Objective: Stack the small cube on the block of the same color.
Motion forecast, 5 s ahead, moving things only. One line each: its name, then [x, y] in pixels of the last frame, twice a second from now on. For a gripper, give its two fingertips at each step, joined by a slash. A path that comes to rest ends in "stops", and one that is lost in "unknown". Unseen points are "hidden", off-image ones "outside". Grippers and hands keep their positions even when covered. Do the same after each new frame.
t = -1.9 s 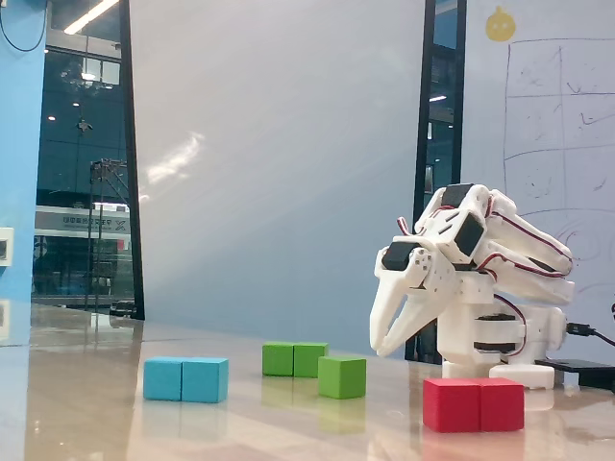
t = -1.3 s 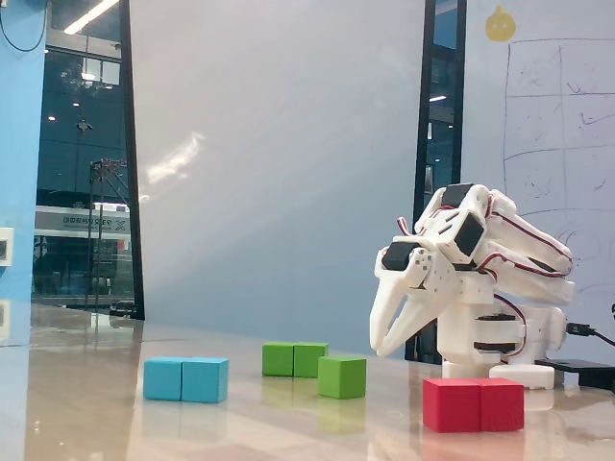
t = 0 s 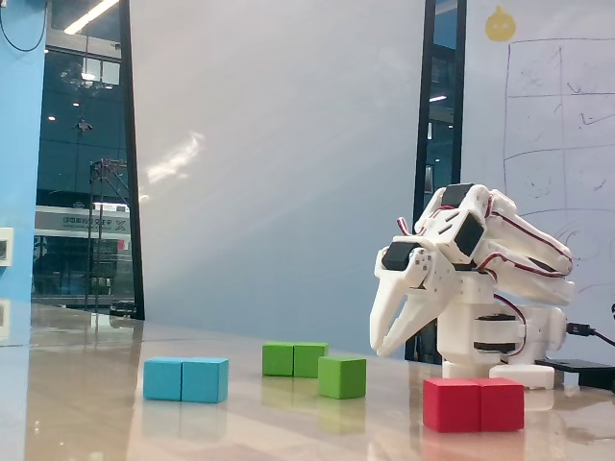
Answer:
gripper: [380, 353]/[380, 353] [380, 353]/[380, 353] [380, 353]/[380, 353] [365, 326]/[365, 326] [335, 277]/[335, 277] [323, 298]/[323, 298] [333, 332]/[333, 332] [346, 340]/[346, 340] [353, 348]/[346, 349] [353, 350]/[325, 354] [366, 350]/[332, 357]

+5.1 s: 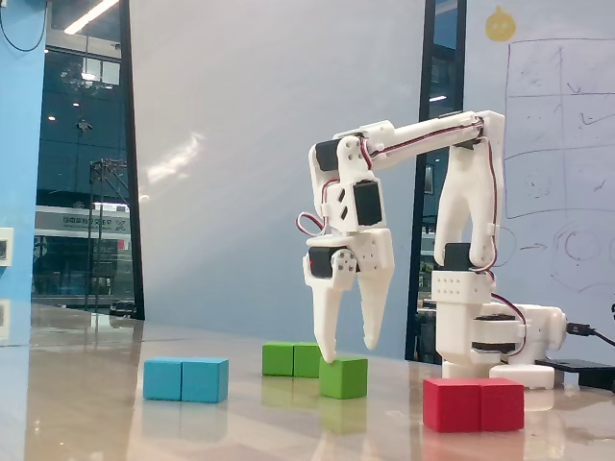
green cube: [343, 376] [344, 376] [343, 377] [343, 377] [336, 372] [329, 366] [303, 335] [280, 308] [273, 297] [284, 306] [297, 321]
gripper: [368, 353]/[334, 362] [367, 355]/[332, 364] [364, 372]/[330, 382] [366, 375]/[333, 386] [365, 375]/[335, 385] [364, 375]/[338, 383] [322, 337]/[293, 339] [285, 305]/[256, 303] [285, 302]/[258, 300] [299, 313]/[273, 312] [304, 331]/[278, 331]

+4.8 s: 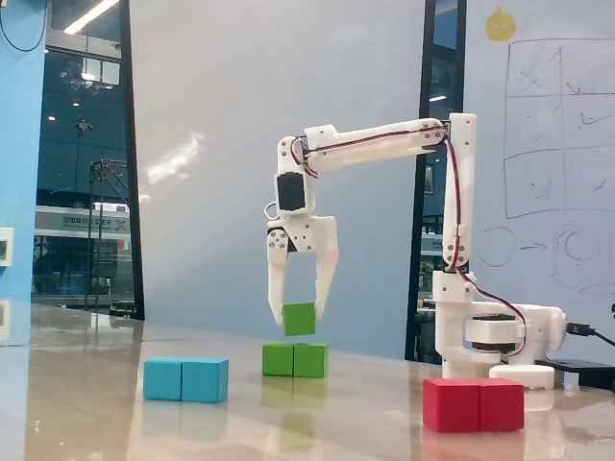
green cube: [299, 319] [295, 323] [291, 328] stops
gripper: [311, 323]/[284, 324] [300, 334]/[274, 334] [300, 334]/[273, 334] [304, 333]/[246, 332] [300, 336]/[238, 336] [305, 330]/[244, 328] [324, 327]/[264, 303] [339, 342]/[291, 299] [367, 351]/[320, 308] [374, 352]/[333, 314] [377, 351]/[376, 350]

